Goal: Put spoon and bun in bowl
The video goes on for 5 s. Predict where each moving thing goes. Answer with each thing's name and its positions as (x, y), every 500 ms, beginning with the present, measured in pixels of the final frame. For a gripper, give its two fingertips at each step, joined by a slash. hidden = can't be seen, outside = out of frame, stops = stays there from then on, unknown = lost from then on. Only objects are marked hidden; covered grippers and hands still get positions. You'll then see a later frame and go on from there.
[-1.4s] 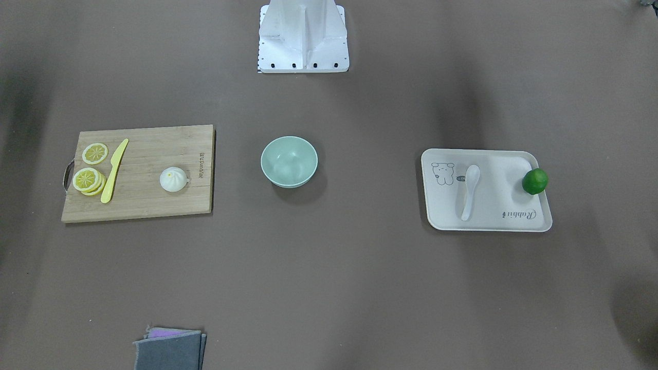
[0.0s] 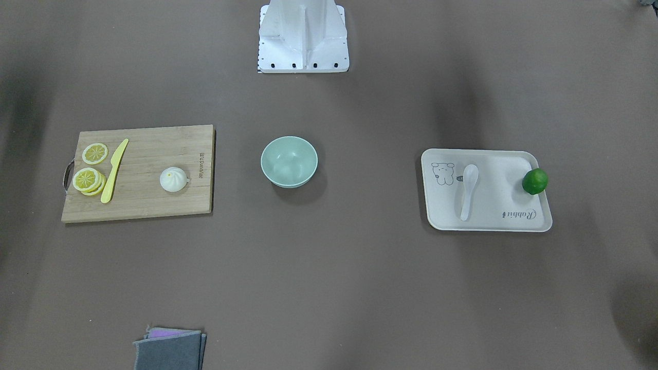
robot's left gripper: outside outside outside outside outside outside outside (648, 155)/(610, 147) (557, 187)/(517, 177) (505, 210)/(470, 199) (483, 208)/(455, 198)
robot's right gripper: outside outside outside outside outside outside (7, 155)/outside (74, 145)/(33, 162) (134, 152)/(94, 168) (152, 163)/(113, 178) (156, 167)/(116, 182)

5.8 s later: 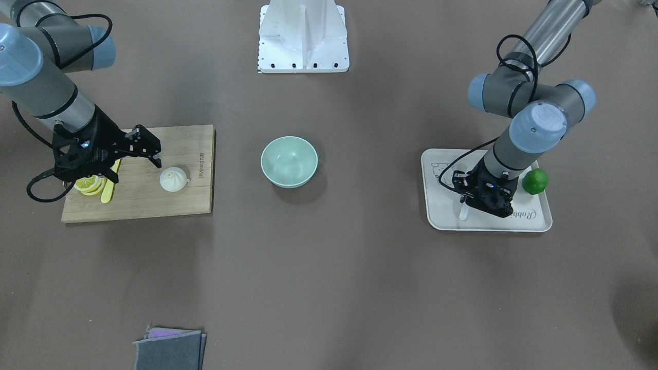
white spoon: (468, 190) (421, 184) (374, 179) (331, 174) (311, 174) (292, 175) stops
white bun: (174, 179) (174, 179) (174, 179) (174, 179) (174, 179) (174, 179) (174, 177) (202, 177) (238, 174) (269, 168) (299, 161)
robot's left gripper: (471, 204)/(461, 200) (445, 201)/(438, 199) (386, 193)/(379, 192) (332, 186)/(325, 184) (301, 183)/(293, 182) (292, 183)/(285, 182) (301, 184)/(279, 180) (333, 182)/(294, 174) (424, 179)/(388, 167) (471, 179)/(436, 166) (482, 179)/(447, 167)
robot's right gripper: (159, 167)/(119, 181) (162, 169)/(122, 182) (171, 175)/(132, 188) (178, 176)/(141, 188) (180, 176)/(146, 187) (179, 176)/(153, 185) (173, 178)/(166, 180) (188, 177)/(186, 178) (261, 171)/(259, 171) (304, 159)/(292, 162) (283, 163)/(247, 171)

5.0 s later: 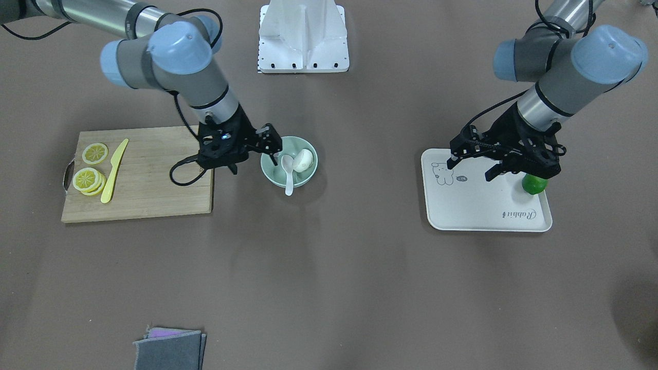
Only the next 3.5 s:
robot's left gripper: (485, 179)/(449, 168) (543, 178)/(507, 167) (614, 152)/(579, 140) (632, 127)/(600, 116) (650, 129)/(614, 121) (646, 120)/(613, 115) outside/(634, 110) outside/(643, 104)
robot's right gripper: (275, 166)/(238, 174) (152, 210)/(108, 222) (28, 220)/outside outside outside outside outside outside

